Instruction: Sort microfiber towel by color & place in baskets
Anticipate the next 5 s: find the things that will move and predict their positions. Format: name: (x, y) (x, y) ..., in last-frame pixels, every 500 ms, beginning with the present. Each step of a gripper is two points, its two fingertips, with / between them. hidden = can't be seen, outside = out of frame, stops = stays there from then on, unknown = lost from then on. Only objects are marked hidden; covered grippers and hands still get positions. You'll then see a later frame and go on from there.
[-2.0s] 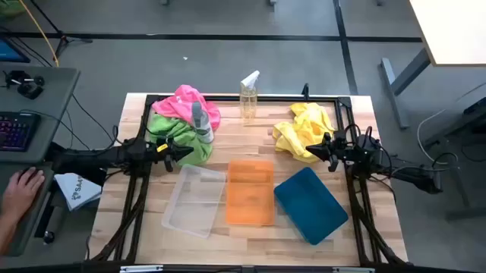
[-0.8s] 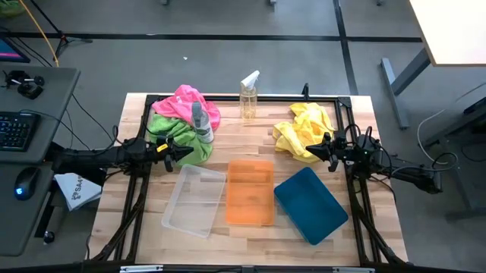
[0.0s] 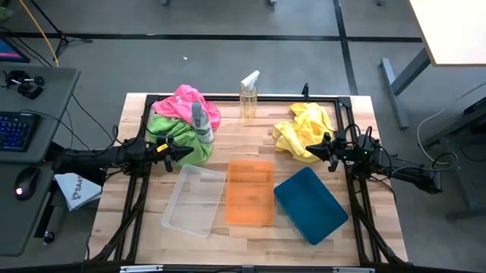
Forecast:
green microfiber towel: (172, 136) (172, 136) (172, 136) (172, 136) (172, 136) (172, 136) (172, 136) (172, 137) (172, 138) (168, 125) (151, 118)
robot's left gripper: (194, 150)/(194, 150) (194, 150)/(194, 150) (194, 150)/(194, 150) (191, 142)/(191, 142) (173, 120)/(173, 120) (159, 138)/(165, 141) (161, 140)/(167, 144) (162, 139)/(168, 144) (164, 146)/(164, 146) (156, 110)/(156, 110) (149, 96)/(149, 96)
robot's right gripper: (306, 148)/(306, 148) (306, 148)/(306, 148) (323, 119)/(323, 119) (317, 97)/(317, 97) (296, 73)/(296, 73) (292, 72)/(295, 71) stops

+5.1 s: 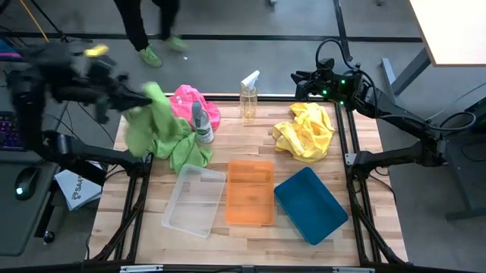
green microfiber towel: (147, 118) (208, 180) (189, 204) (199, 203) stops
yellow microfiber towel: (293, 137) (293, 137) (293, 137) (293, 137) (293, 137) (293, 137) (293, 137) (293, 137) (286, 130) (285, 142) (302, 184)
robot's left gripper: (159, 103)/(159, 103) (188, 195)/(188, 195) (192, 191)/(192, 191) (180, 205)/(180, 205) (189, 191)/(189, 191) (195, 187)/(196, 196) (198, 156)/(202, 167) (196, 143)/(200, 154) (199, 137)/(202, 148) (203, 106)/(206, 119) (202, 95)/(205, 107)
robot's right gripper: (292, 75)/(296, 73) (292, 78)/(297, 76) (292, 79)/(297, 77) (292, 81)/(296, 78) (292, 81)/(296, 78) (288, 86)/(292, 83) (298, 122)/(304, 118) (286, 137)/(294, 133) (283, 136)/(284, 135) (289, 113)/(289, 113) (310, 193)/(310, 193)

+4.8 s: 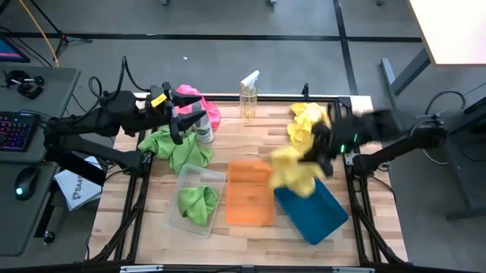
yellow microfiber towel: (294, 171) (313, 204) (314, 209) stops
pink microfiber towel: (174, 107) (174, 107) (174, 107) (174, 107) (174, 107) (174, 107) (174, 107) (174, 107) (175, 105) (166, 45) (197, 94)
robot's left gripper: (202, 97)/(206, 110) (201, 93)/(205, 105) (201, 92)/(205, 104) (201, 95)/(206, 106) (168, 104)/(179, 109) (164, 90)/(176, 92) (174, 111)/(184, 109) (173, 111)/(183, 107) (180, 109)/(181, 108) (164, 40)/(164, 40) (223, 76)/(223, 76)
robot's right gripper: (300, 163)/(300, 162) (315, 201)/(315, 201) (307, 199)/(311, 196) (301, 193)/(307, 186) (287, 159)/(293, 152) (283, 150)/(290, 143) (283, 146)/(290, 140) (283, 146)/(290, 140) (283, 146)/(290, 140) (283, 144)/(291, 138) (282, 135)/(290, 129)

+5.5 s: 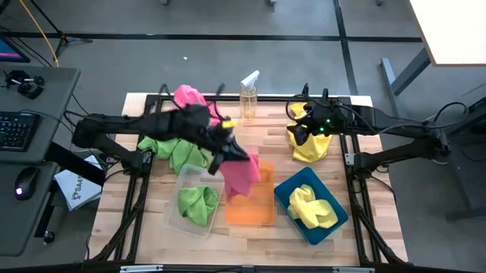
yellow microfiber towel: (310, 141) (310, 141) (310, 141) (310, 141) (310, 141) (310, 141) (310, 141) (310, 141) (308, 141) (295, 144) (304, 179)
pink microfiber towel: (240, 174) (257, 177) (241, 196) (254, 193) (251, 184) (248, 190) stops
robot's left gripper: (249, 159)/(249, 159) (247, 170)/(247, 170) (246, 189)/(246, 189) (256, 183)/(255, 185) (250, 174)/(246, 183) (249, 176)/(241, 185) (236, 159)/(234, 168) (223, 131)/(224, 142) (210, 123)/(213, 134) (207, 108)/(212, 119) (206, 100)/(210, 111)
robot's right gripper: (288, 127)/(296, 121) (294, 121)/(302, 116) (295, 117)/(303, 112) (295, 117)/(303, 111) (295, 115)/(304, 110) (295, 114)/(304, 108) (307, 129)/(317, 123) (307, 139)/(316, 134) (301, 137)/(302, 136) (302, 125)/(302, 125) (324, 178)/(324, 178)

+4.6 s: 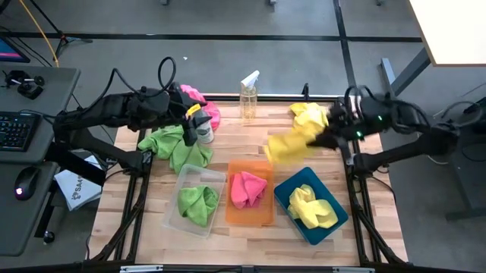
yellow microfiber towel: (291, 145) (308, 191) (311, 202) stops
robot's left gripper: (207, 105)/(211, 116) (205, 98)/(210, 109) (205, 97)/(210, 108) (205, 97)/(210, 108) (205, 97)/(210, 108) (205, 97)/(210, 108) (198, 102)/(203, 112) (191, 126)/(197, 132) (182, 155)/(190, 158) (187, 155)/(192, 159) (192, 148)/(192, 148)
robot's right gripper: (307, 144)/(307, 144) (326, 187)/(326, 187) (308, 194)/(308, 194) (302, 200)/(302, 200) (300, 201)/(301, 200) (304, 199)/(313, 194) (298, 177)/(307, 171) (295, 168)/(304, 161) (292, 162)/(302, 156) stops

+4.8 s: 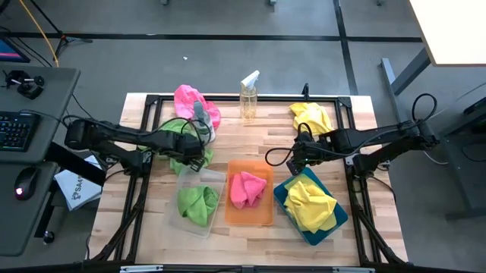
green microfiber towel: (189, 153) (189, 169) (190, 185) (190, 201) (192, 203) stops
robot's left gripper: (188, 157)/(188, 157) (190, 145)/(190, 145) (175, 159)/(175, 159) (178, 177)/(178, 177) (209, 185)/(209, 185) (190, 187)/(190, 187) (193, 197)/(193, 197) (194, 196)/(194, 200) (184, 171)/(183, 182) (172, 93)/(181, 98) (178, 98)/(187, 97)
robot's right gripper: (292, 162)/(301, 156) (290, 161)/(299, 155) (288, 159)/(297, 152) (287, 155)/(297, 148) (285, 148)/(293, 142) stops

